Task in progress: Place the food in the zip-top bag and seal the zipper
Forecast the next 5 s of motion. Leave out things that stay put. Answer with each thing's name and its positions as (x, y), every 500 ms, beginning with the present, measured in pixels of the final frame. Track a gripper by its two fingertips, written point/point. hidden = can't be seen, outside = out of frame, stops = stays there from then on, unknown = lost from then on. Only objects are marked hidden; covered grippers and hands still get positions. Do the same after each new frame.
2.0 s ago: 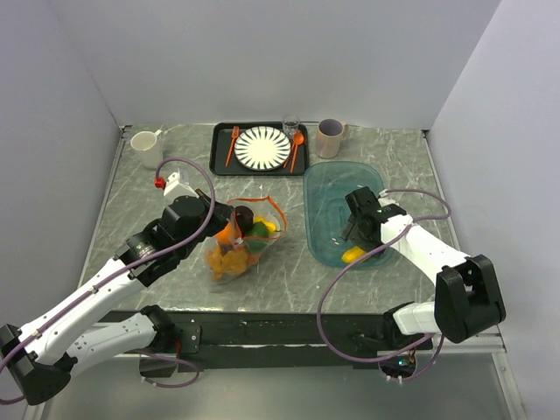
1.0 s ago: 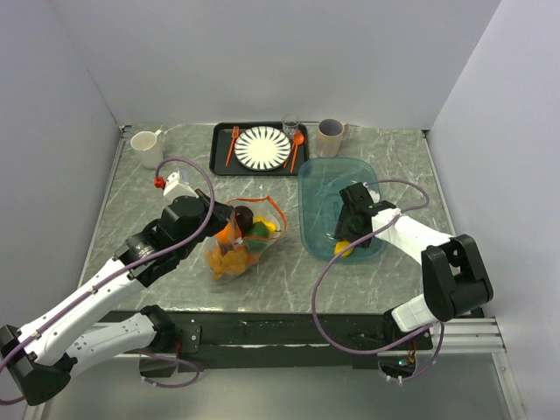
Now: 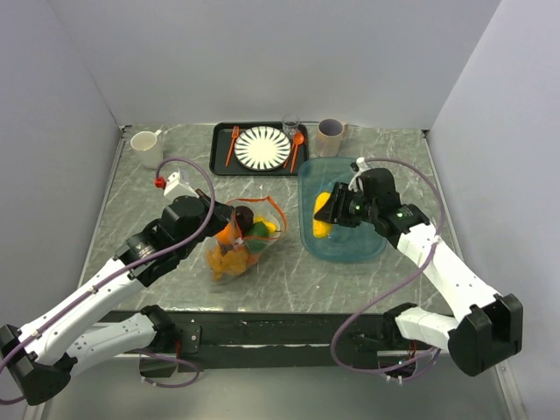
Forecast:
yellow oblong fruit: (322, 215) (278, 213) (264, 223) (262, 240) (245, 238) (240, 237) (237, 235) (236, 235) (233, 237) (219, 246) (214, 260)
clear zip-top bag with orange zipper: (244, 238) (244, 238) (242, 239) (237, 241) (240, 242) (241, 241) (243, 239) (241, 238) (239, 235) (236, 222) (236, 233)
orange fruit: (227, 232) (228, 232) (227, 232) (226, 230) (226, 231) (224, 231) (223, 233) (221, 232) (223, 230) (224, 219) (223, 228)
dark purple round fruit: (243, 216) (245, 217) (245, 218) (247, 223) (248, 224) (247, 222) (244, 220) (242, 219) (243, 217) (238, 201) (250, 211)
green fruit: (256, 236) (257, 236) (256, 240) (251, 247) (256, 246) (255, 243) (256, 240) (255, 240) (252, 238) (235, 225) (242, 232)
small yellow fruit: (264, 227) (264, 227) hidden hidden (266, 238) (264, 235) (265, 230) (262, 228) (260, 226) (252, 212) (255, 225)
robot's left gripper: (232, 208)/(232, 208) (235, 208)/(235, 208) (235, 208)/(235, 208) (236, 208)/(236, 208) (241, 210)/(241, 210) (232, 206)/(232, 206) (227, 207)/(227, 207) (228, 207)/(228, 207) (226, 207)/(226, 207) (220, 204)/(220, 204) (219, 197)/(219, 197)
robot's right gripper: (316, 216)/(326, 218) (272, 214)/(282, 213) (259, 227)/(269, 224) (257, 243)/(267, 238) (241, 234)/(252, 229) (237, 233)/(256, 225) (273, 205)/(297, 202) (279, 225)/(288, 225) (273, 219)/(273, 219) (260, 196)/(260, 196) (257, 207)/(257, 207)

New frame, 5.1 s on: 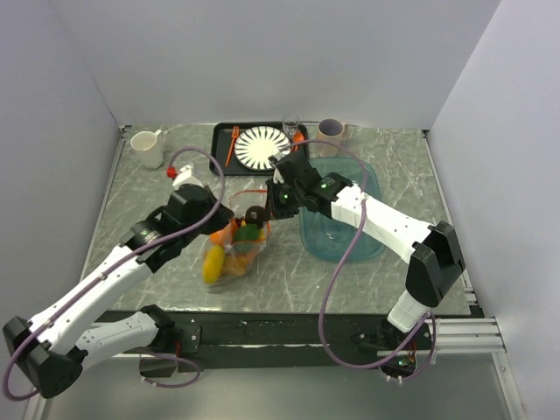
yellow oblong fruit: (213, 264) (223, 268) (226, 269) (226, 269) (227, 269) (227, 268) (227, 268) (228, 267) (231, 265) stops
clear zip-top bag with orange zipper: (236, 239) (247, 243) (250, 245) (250, 245) (252, 243) (252, 243) (252, 243) (253, 244) stops
orange fruit: (222, 233) (234, 236) (238, 234) (238, 234) (240, 233) (240, 233) (239, 234) (240, 235) (242, 235) stops
dark purple round fruit: (255, 216) (267, 222) (271, 225) (272, 224) (274, 223) (275, 226) (275, 227) (276, 231) (280, 237) stops
green fruit: (247, 236) (265, 243) (269, 246) (269, 245) (272, 246) stops
robot's left gripper: (231, 212)/(231, 212) (240, 217)/(255, 210) (231, 247)/(239, 238) (249, 262)/(256, 252) (258, 269)/(265, 259) (254, 262)/(259, 252) (251, 257)/(252, 251) (250, 254)/(250, 254) (251, 254)/(251, 254) (259, 252)/(259, 252) (260, 252)/(260, 252)
robot's right gripper: (264, 217)/(264, 217) (282, 223)/(282, 223) (286, 225)/(286, 225) (286, 225)/(286, 225) (287, 223)/(287, 223) (289, 227)/(289, 227) (290, 230)/(290, 230) (289, 233)/(290, 233) (288, 223)/(300, 227) (267, 259)/(274, 263) (259, 258)/(266, 264)

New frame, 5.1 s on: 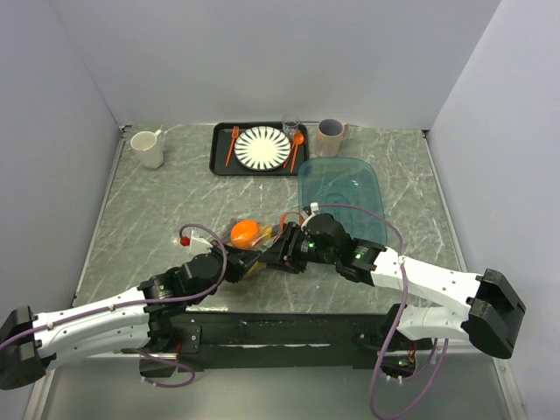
yellow oblong fruit: (235, 264) (235, 264) (235, 264) (235, 264) (236, 265) (234, 266) (232, 267) (230, 269) (225, 269) (221, 266) (219, 266)
dark purple round fruit: (283, 235) (282, 234) (282, 232) (281, 230) (281, 227) (278, 224) (277, 223) stops
green fruit: (274, 249) (273, 248) (273, 247) (271, 245) (268, 243) (265, 241) (262, 240) (260, 241) (257, 244) stops
small yellow fruit: (266, 234) (266, 233) (266, 232) (266, 231) (264, 229) stops
lumpy golden-brown food piece: (244, 263) (243, 263) (242, 262) (240, 261) (234, 257) (230, 256) (227, 255) (226, 255) (225, 255) stops
robot's left gripper: (260, 252)/(260, 252) (260, 252)/(260, 252) (259, 251)/(259, 251) (258, 252)/(258, 252) (257, 252)/(257, 252) (251, 254)/(251, 254) (245, 255)/(245, 255) (239, 255)/(239, 255) (230, 255)/(230, 255) (223, 254)/(223, 254) (219, 255)/(219, 255)
robot's right gripper: (259, 258)/(266, 263) (262, 253)/(266, 256) (261, 255)/(262, 256) (263, 254)/(264, 255) (267, 249)/(268, 250) (269, 246)/(270, 247) (272, 243)/(273, 244) (275, 241)/(276, 242) (280, 233)/(281, 234) (285, 225)/(285, 226) (290, 215)/(291, 216)

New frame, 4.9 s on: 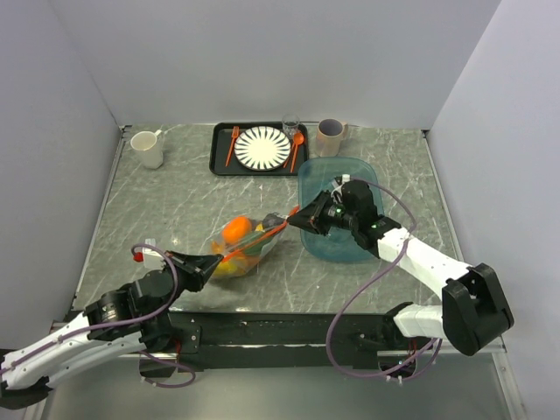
yellow oblong fruit: (220, 266) (219, 265) (217, 266) (213, 267) (213, 266) (209, 260) (199, 242) stops
clear zip-top bag with orange zipper: (247, 244) (246, 243) (246, 246) (249, 253) (248, 253) (243, 246) (226, 225) stops
orange fruit: (237, 230) (236, 230) (237, 231) (243, 238) (243, 239) (239, 233) (221, 211) stops
dark purple round fruit: (273, 224) (272, 223) (273, 228) (280, 248) (279, 249) (274, 240) (257, 211) stops
green fruit: (254, 243) (252, 242) (252, 246) (258, 260) (257, 261) (253, 253) (240, 228) stops
small yellow fruit: (260, 229) (258, 229) (259, 232) (266, 244) (266, 245) (261, 237) (243, 211) stops
lumpy golden-brown food piece: (223, 252) (222, 251) (221, 250) (220, 250) (220, 251) (215, 246) (198, 228) hidden (200, 229) stops
robot's left gripper: (221, 255)/(221, 255) (219, 255)/(219, 255) (220, 254)/(220, 254) (230, 249)/(236, 239) (211, 248)/(226, 231) (213, 247)/(237, 233) (211, 244)/(236, 232) (204, 213)/(233, 202) (159, 196)/(187, 180) (158, 200)/(184, 184) (156, 209)/(181, 190)
robot's right gripper: (289, 218)/(290, 219) (294, 211)/(295, 213) (294, 205)/(296, 207) (303, 200)/(315, 207) (285, 255)/(298, 260) (268, 261)/(285, 263) (264, 211)/(284, 211) (321, 200)/(346, 206) (355, 198)/(383, 208) (341, 200)/(368, 208) (312, 216)/(338, 218)

